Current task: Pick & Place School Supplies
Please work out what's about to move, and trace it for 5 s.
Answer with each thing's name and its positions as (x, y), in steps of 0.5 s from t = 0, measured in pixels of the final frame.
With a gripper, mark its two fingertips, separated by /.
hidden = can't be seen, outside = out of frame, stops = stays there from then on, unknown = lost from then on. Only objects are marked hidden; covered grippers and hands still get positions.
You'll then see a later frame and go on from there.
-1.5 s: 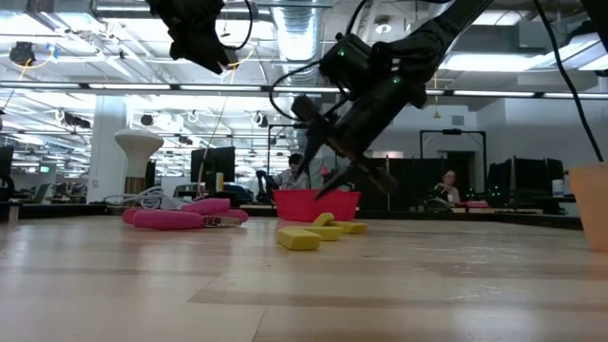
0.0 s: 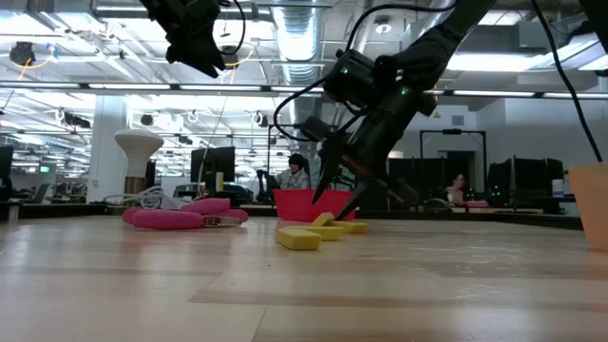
yellow eraser: (322, 221) (315, 221) (307, 217) (288, 157) (258, 20) (239, 50) (182, 17) hidden hidden hidden hidden
robot's left gripper: (217, 76)/(224, 69) (217, 76)/(224, 69) (217, 76)/(224, 69) (218, 76)/(224, 69) (215, 73)/(220, 67) (185, 2)/outside outside (173, 6)/outside outside outside outside
robot's right gripper: (311, 210)/(332, 225) (297, 223)/(315, 238) (308, 232)/(310, 234) (265, 136)/(266, 138) (251, 24)/(252, 27) (229, 40)/(230, 43) (178, 15)/(179, 18) outside outside stops

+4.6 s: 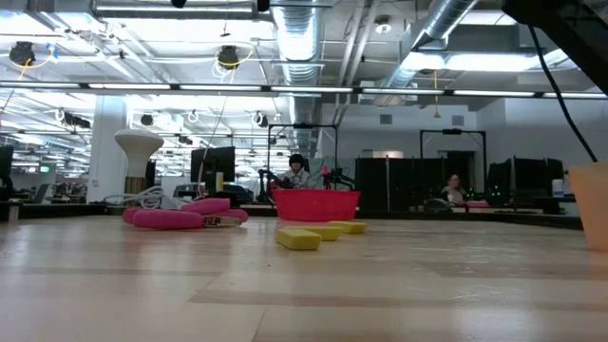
yellow eraser: hidden hidden hidden hidden hidden hidden hidden hidden (86, 32) (16, 63) hidden
robot's left gripper: outside outside outside outside outside outside outside outside (70, 40)/(69, 36) outside outside

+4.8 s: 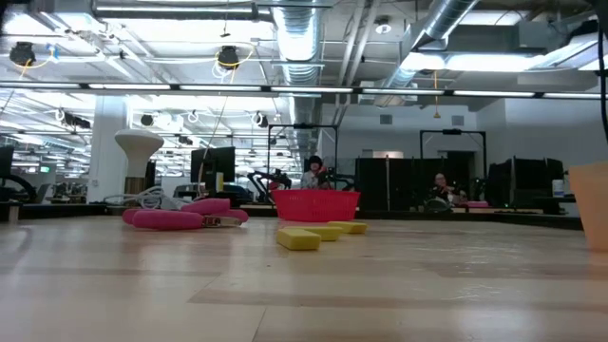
robot's left gripper: outside outside outside outside outside (229, 30)/(229, 19) (291, 105)/(291, 96) (319, 164)/(319, 162) (341, 184)/(341, 184) (341, 202)/(342, 202) (348, 209)/(348, 209)
robot's right gripper: outside outside outside outside outside outside (345, 9)/(350, 22) (353, 25)/(358, 33) (363, 20)/(367, 26) outside outside

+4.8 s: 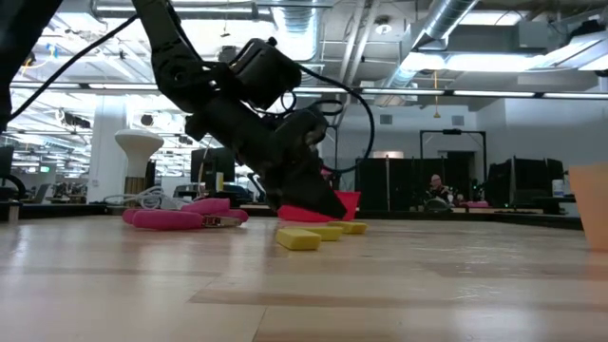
robot's left gripper: (345, 215)/(345, 215) (349, 208)/(349, 208) (340, 220)/(340, 220) (350, 200)/(350, 200) (346, 220)/(346, 220) (346, 233)/(346, 233) (340, 247)/(340, 247) (322, 263)/(322, 263) (316, 270)/(316, 270) (306, 178)/(306, 178) (286, 109)/(284, 99)

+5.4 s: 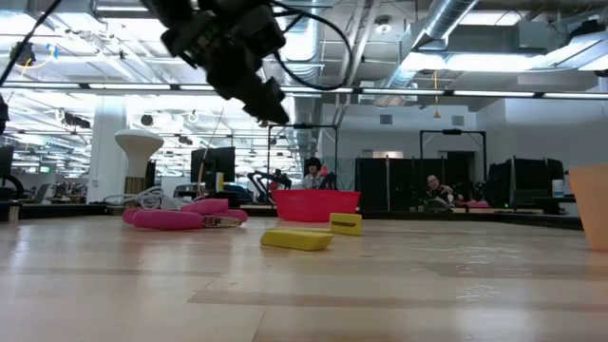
yellow eraser: (346, 224) (346, 224) (346, 224) (346, 224) (346, 224) (347, 224) (348, 224) (363, 184) (340, 105) (312, 63) (296, 45)
robot's left gripper: (286, 123)/(273, 111) (334, 150)/(321, 145) (342, 188)/(327, 184) (346, 191)/(332, 189) (353, 191)/(340, 191) (348, 218)/(335, 219) (345, 241)/(335, 242) (359, 205)/(358, 205) (347, 103)/(347, 102) (309, 74)/(310, 72) (288, 27)/(289, 25)

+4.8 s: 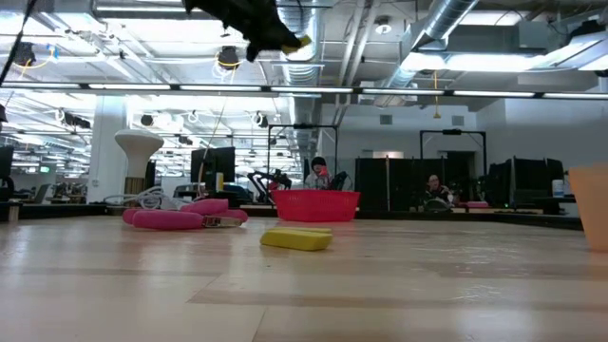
robot's left gripper: (299, 49)/(299, 48) outside outside outside outside outside outside outside outside outside outside

